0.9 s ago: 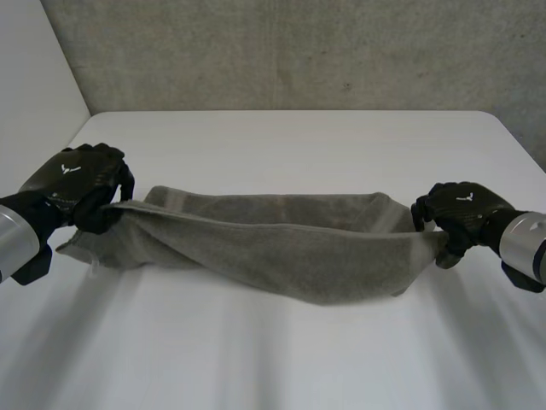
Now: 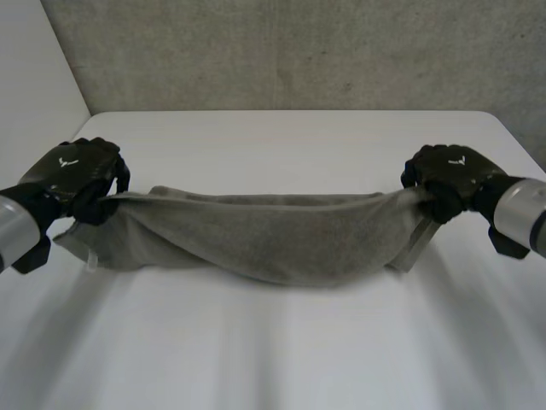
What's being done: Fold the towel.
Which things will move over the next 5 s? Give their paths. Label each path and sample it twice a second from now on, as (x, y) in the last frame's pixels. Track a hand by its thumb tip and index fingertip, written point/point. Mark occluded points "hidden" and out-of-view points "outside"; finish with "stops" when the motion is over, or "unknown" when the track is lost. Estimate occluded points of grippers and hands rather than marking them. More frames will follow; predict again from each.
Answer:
grey towel: (256, 234) (267, 192) (278, 188) (290, 223) (296, 231) (295, 231) (294, 231) (294, 231) (294, 231) (332, 237) (344, 240)
left black-gloved robot hand: (113, 206)/(121, 193) (124, 178)/(133, 162) (121, 172)/(130, 156) (127, 191)/(135, 177) (158, 200)/(172, 177) (161, 218)/(186, 169) (155, 221)/(183, 158) (141, 248)/(162, 177) (137, 267)/(152, 197) (134, 275)/(147, 207) (134, 276)/(146, 208)
right black-gloved robot hand: (424, 207)/(408, 188) (436, 189)/(423, 173) (461, 181)/(450, 169) (471, 190)/(461, 182) (444, 200)/(432, 180) (436, 208)/(419, 159) (443, 205)/(424, 137) (450, 272)/(421, 209) (451, 266)/(434, 232) (508, 246)/(501, 228) (436, 188)/(425, 165)

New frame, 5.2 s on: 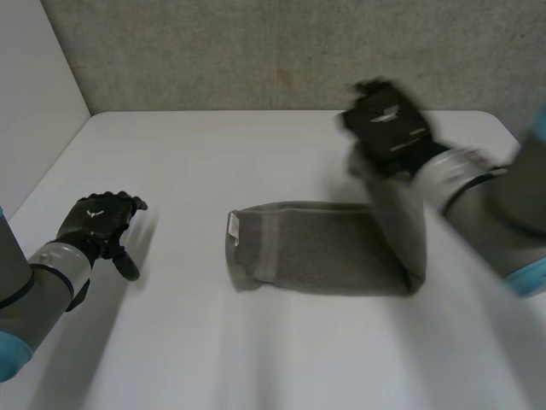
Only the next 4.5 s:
grey towel: (336, 239) (316, 249) (315, 249) (315, 249) (314, 250) (312, 252) (313, 251) (280, 255) stops
left black-gloved robot hand: (134, 276)/(146, 208) (165, 254)/(182, 181) (239, 250)/(264, 181) (280, 258)/(301, 196) (246, 259)/(255, 200) (222, 264)/(230, 203) (207, 253)/(215, 184) (166, 243)/(171, 170) (224, 251)/(232, 179) (258, 256)/(270, 184)
right black-gloved robot hand: (363, 158)/(346, 129) (317, 238)/(284, 189) (381, 279)/(341, 211) (399, 306)/(371, 255) (401, 287)/(385, 265) (404, 279)/(388, 257) (404, 260)/(385, 234) (224, 298)/(200, 281) (290, 282)/(269, 231) (329, 272)/(310, 201)

